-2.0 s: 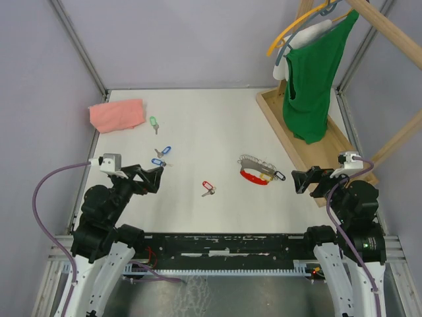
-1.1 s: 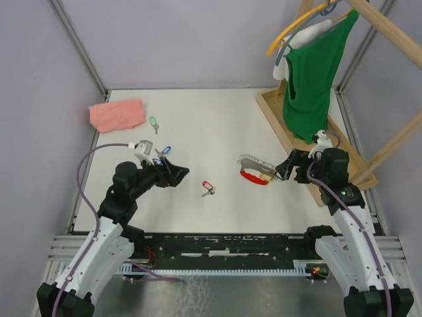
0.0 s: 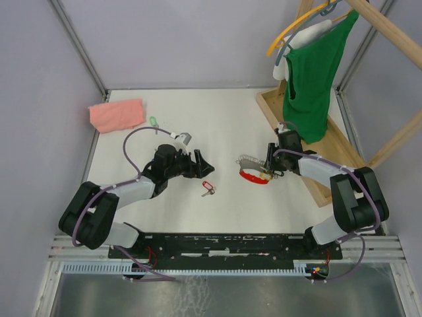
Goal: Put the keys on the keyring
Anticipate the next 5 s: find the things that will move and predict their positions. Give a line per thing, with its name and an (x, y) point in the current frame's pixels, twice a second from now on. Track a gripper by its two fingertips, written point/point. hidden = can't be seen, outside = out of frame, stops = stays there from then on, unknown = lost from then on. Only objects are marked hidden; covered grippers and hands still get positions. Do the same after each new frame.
large metal keyring with red handle: (256, 170) (231, 176) (229, 176) (230, 176) (235, 174) (240, 172) (240, 173) (239, 173) (232, 167) (228, 170) (228, 171)
robot's left gripper: (201, 167)/(213, 168) (199, 167)/(212, 170) (202, 164)/(215, 168) (205, 166)/(216, 169) (216, 178)/(221, 180) (220, 184)/(227, 186) (215, 176)/(224, 179) (209, 170)/(219, 173) (211, 151)/(221, 159) (220, 154)/(227, 164) (227, 165)/(230, 173)
robot's right gripper: (266, 166)/(272, 166) (245, 167)/(246, 167) (248, 169)/(250, 168) (236, 176)/(241, 173) (249, 175)/(255, 173) (257, 166)/(264, 164) (257, 162)/(262, 162) (255, 161)/(255, 161) (238, 147)/(238, 147) (232, 154)/(232, 154) (231, 154)/(231, 154)

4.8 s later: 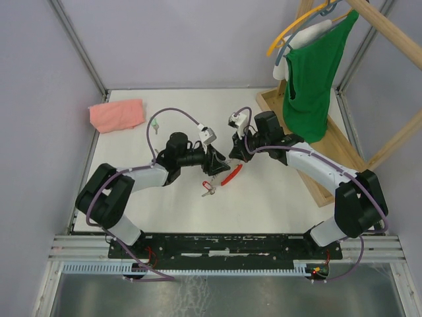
robot's left gripper: (226, 159)/(230, 168) (224, 167)/(227, 177) (224, 159)/(230, 168) (229, 159)/(231, 163) (229, 162)/(229, 162) stops
robot's right gripper: (231, 155)/(231, 155) (231, 154)/(231, 154) (230, 154)/(230, 154) (227, 155)/(227, 155) (226, 154)/(228, 152) (231, 155)/(234, 148) (231, 171)/(232, 162) (230, 164)/(231, 156) (228, 166)/(229, 158) (228, 165)/(229, 162) (229, 160)/(229, 158)

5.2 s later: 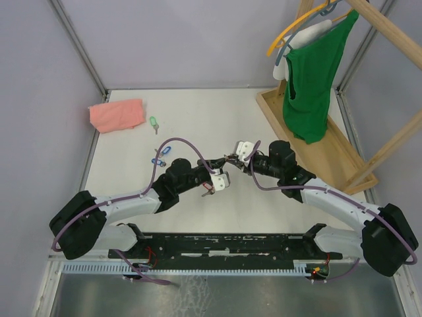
large metal keyring with red handle: (225, 168) (225, 168) (224, 166) (223, 166) (222, 167) (219, 174) (224, 180) (224, 172) (223, 174) (222, 177) (222, 178)
key with red tag: (208, 189) (208, 189) (208, 189) (208, 189) (208, 189) (208, 189) (210, 192) (220, 185) (222, 181) (224, 178) (224, 176)
robot's left gripper: (226, 160)/(226, 160) (225, 159)/(225, 159) (223, 155)/(223, 155) (223, 157)/(223, 157) (220, 158)/(220, 158) (220, 161)/(220, 161) (212, 158)/(221, 165) (203, 149)/(212, 159) (210, 148)/(216, 160) (218, 158)/(220, 165) (221, 163)/(221, 163)
robot's right gripper: (228, 159)/(229, 156) (225, 156)/(227, 153) (227, 150)/(227, 150) (226, 150)/(227, 150) (225, 151)/(225, 151) (221, 154)/(221, 154) (230, 160)/(230, 160) (227, 155)/(227, 155) (225, 154)/(225, 154) (224, 160)/(224, 160) (224, 162)/(224, 162)

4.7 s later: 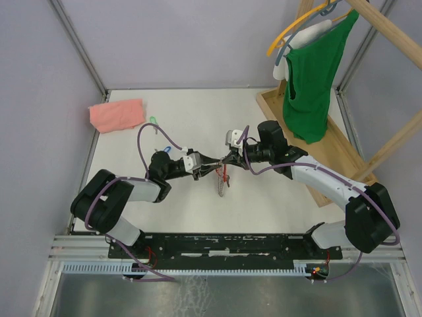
large metal keyring with red handle: (222, 178) (221, 178) (220, 177) (220, 176) (221, 176) (220, 178) (221, 181) (223, 184) stops
robot's left gripper: (221, 161)/(221, 164) (221, 165)/(221, 165) (218, 166)/(218, 166) (217, 165)/(217, 165) (217, 167)/(217, 167) (218, 168)/(218, 168) (219, 169)/(219, 169) (220, 169)/(221, 174) (221, 172)/(222, 176) stops
robot's right gripper: (223, 161)/(223, 161) (224, 163)/(224, 162) (228, 171)/(229, 161) (224, 170)/(225, 162) (222, 169)/(223, 163) (221, 169)/(221, 167) (221, 170)/(221, 170) (222, 172)/(222, 172) (223, 174)/(223, 174) (224, 174)/(224, 172) (229, 175)/(229, 170)

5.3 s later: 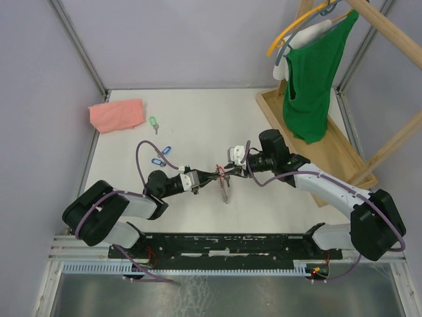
robot's right gripper: (225, 173)/(225, 168) (224, 174)/(224, 170) (224, 178)/(223, 174) (222, 176)/(222, 175) (223, 177)/(223, 177) (225, 177)/(225, 177) (230, 179)/(229, 176) (226, 177)/(226, 172) (223, 175)/(222, 172) (225, 176)/(225, 176) (227, 177)/(227, 177)

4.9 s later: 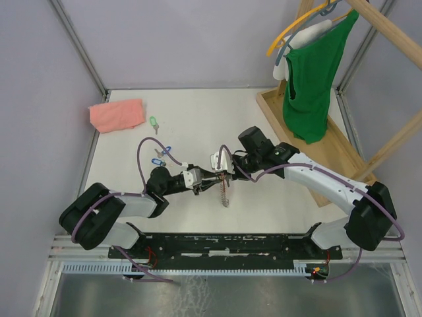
large metal keyring with red handle: (224, 188) (222, 188) (221, 190) (222, 188) (222, 188) (222, 189) (223, 187) (230, 183) (252, 179) (262, 179) (267, 178)
robot's left gripper: (222, 175)/(222, 179) (223, 177)/(223, 177) (221, 177)/(221, 177) (221, 176)/(221, 176) (221, 177)/(221, 177) (221, 177)/(221, 177) (221, 176)/(221, 177) (213, 162)/(217, 171) (208, 159)/(215, 165) (224, 167)/(231, 172) (223, 173)/(231, 178)
robot's right gripper: (227, 177)/(227, 177) (226, 177)/(226, 177) (232, 179)/(232, 174) (226, 176)/(226, 170) (224, 179)/(224, 174) (222, 179)/(222, 176) (222, 177)/(222, 177) (231, 170)/(231, 170) (258, 158)/(258, 158) (269, 165)/(269, 165) (270, 163)/(270, 163)

